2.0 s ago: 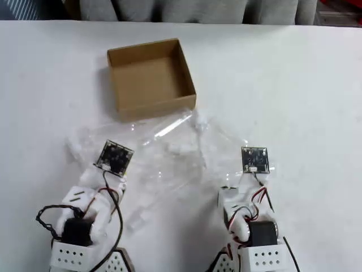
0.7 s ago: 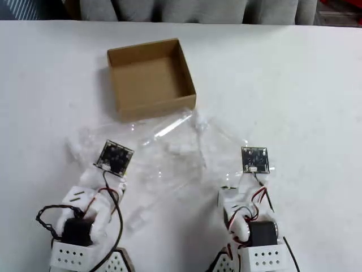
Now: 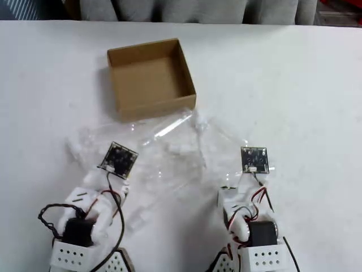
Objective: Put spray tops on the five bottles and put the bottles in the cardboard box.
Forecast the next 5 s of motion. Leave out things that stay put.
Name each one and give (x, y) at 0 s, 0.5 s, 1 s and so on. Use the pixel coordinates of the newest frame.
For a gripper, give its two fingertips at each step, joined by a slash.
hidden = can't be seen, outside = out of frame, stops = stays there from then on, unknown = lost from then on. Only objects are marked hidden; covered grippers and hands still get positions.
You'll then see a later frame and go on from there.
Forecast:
left gripper: (113, 180)/(118, 182) (107, 178)/(113, 180) (107, 178)/(113, 180) (107, 178)/(113, 180) (107, 178)/(113, 180) (107, 178)/(113, 180) (107, 178)/(113, 180) (107, 178)/(113, 180) (107, 178)/(113, 180) (107, 178)/(113, 180) (86, 169)/(92, 170)
right gripper: (235, 180)/(241, 180) (238, 176)/(243, 176) (220, 144)/(230, 141) (179, 177)/(185, 170) (202, 189)/(205, 178) (231, 189)/(232, 177) (227, 195)/(228, 184) (231, 182)/(237, 175) (232, 167)/(242, 164) (227, 160)/(238, 158) (214, 158)/(223, 152)

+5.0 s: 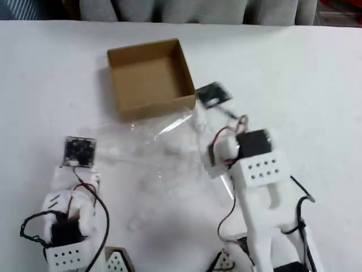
white spray top: (147, 213) (147, 213) (147, 213) hidden hidden (127, 214) (127, 214) (127, 214) hidden hidden hidden
left gripper: (86, 169)/(92, 170) (74, 158)/(80, 156) (69, 156)/(76, 154) (60, 155)/(66, 153) (55, 155)/(61, 153) (55, 155)/(61, 153) (57, 154)/(63, 152) (48, 152)/(54, 149) (45, 151)/(52, 148) stops
right gripper: (214, 158)/(223, 152) (174, 197)/(180, 188) (160, 217)/(163, 206) (149, 227)/(151, 214) (142, 227)/(143, 214) (144, 216)/(146, 206) (162, 190)/(169, 180) (143, 216)/(147, 202) (138, 215)/(141, 203) (140, 203)/(142, 195) (141, 191)/(143, 186)

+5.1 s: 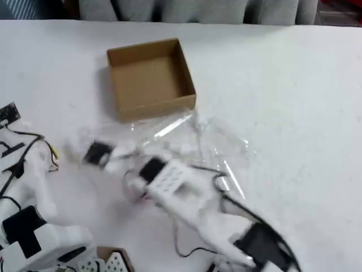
clear plastic bottle: (230, 180) (230, 180) (230, 180) (229, 180) (225, 181) (221, 182) (219, 188) (179, 179) (120, 177) (101, 186) (101, 188)
clear plastic bottle: (169, 128) (169, 128) (169, 128) (169, 128) (172, 125) (175, 123) stops
left gripper: (45, 150)/(52, 147) (103, 155)/(116, 155) (164, 160)/(185, 164) (217, 165)/(245, 171) (213, 167)/(241, 170) (209, 170)/(238, 169) (207, 172)/(232, 174) (169, 161)/(197, 165) (111, 162)/(140, 162) (88, 174)/(120, 173) (88, 179)/(124, 178)
right gripper: (141, 190)/(143, 185) (188, 182)/(191, 179) (231, 180)/(236, 179) (268, 178)/(274, 179) (265, 178)/(271, 179) (263, 178)/(268, 179) stops

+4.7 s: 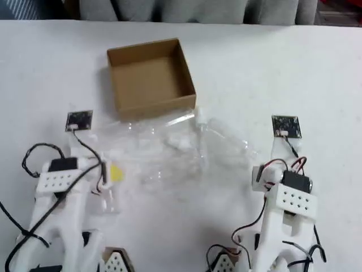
white spray top: hidden hidden hidden hidden hidden hidden hidden hidden (175, 56) (157, 66) (147, 71)
clear plastic bottle: (102, 186) (101, 189) (100, 192) (99, 191) (101, 176) (120, 156) (125, 141) (134, 146) (143, 152) (146, 155) (147, 157)
left gripper: (88, 176)/(124, 175) (88, 181)/(124, 181) (88, 185)/(123, 186) (88, 184)/(119, 186) (92, 166)/(118, 168) (112, 143)/(141, 147) (115, 130)/(147, 135) (125, 133)/(157, 140) (135, 135)/(167, 144) (139, 137)/(170, 146) (141, 137)/(172, 149)
right gripper: (261, 180)/(267, 181) (261, 180)/(267, 181) (260, 181)/(266, 181) (260, 182)/(265, 182) (260, 182)/(265, 182) (246, 167)/(252, 165) (230, 100)/(240, 97) (198, 77)/(215, 73) (166, 54)/(189, 49) (141, 62)/(166, 56) (133, 66)/(156, 61)

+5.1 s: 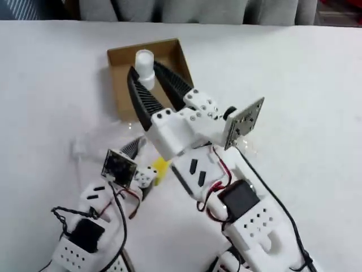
white spray top: (145, 71) (151, 94) (147, 117) (132, 114) (117, 111) (119, 92) (129, 83) (137, 89) (145, 95) (143, 101) (141, 107)
clear plastic bottle: (147, 158) (147, 158) (146, 156) (138, 149) (131, 143) (133, 125) (140, 118) (145, 124) (150, 129) (147, 136) (143, 143)
left gripper: (141, 137)/(172, 150) (142, 137)/(172, 150) (139, 137)/(169, 148) (128, 131)/(160, 137) (117, 126)/(151, 125) (118, 112)/(153, 109) (125, 107)/(161, 105) (132, 112)/(167, 113) (138, 117)/(174, 120) (135, 121)/(172, 126) (132, 125)/(170, 131)
right gripper: (132, 67)/(154, 62) (139, 90)/(158, 85) (143, 116)/(159, 110) (160, 122)/(172, 118) (178, 128)/(185, 126) (162, 151)/(167, 148) (147, 164)/(153, 160) (148, 164)/(155, 157) (149, 163)/(158, 155) (146, 169)/(154, 159) (143, 175)/(151, 164)

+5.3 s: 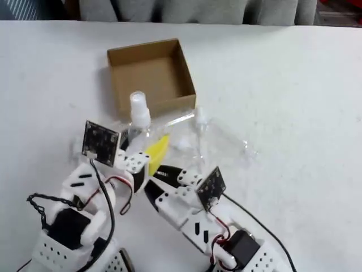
white spray top: (140, 111) (141, 119) (129, 102) (130, 53) (125, 29) (118, 25) (116, 23) (109, 25) (110, 25) stops
clear plastic bottle: (141, 147) (140, 153) (134, 134) (138, 82) (133, 55) (127, 49) (125, 48) (120, 49) stops
left gripper: (131, 127)/(169, 135) (130, 132)/(168, 141) (122, 120)/(158, 122) (127, 74)/(158, 74) (122, 50)/(148, 49) (116, 44)/(140, 42) (114, 43)/(138, 41) (110, 45)/(132, 42) stops
right gripper: (141, 178)/(149, 166) (139, 181)/(148, 168) (155, 162)/(160, 157) (174, 152)/(179, 150) (178, 150)/(182, 149) stops

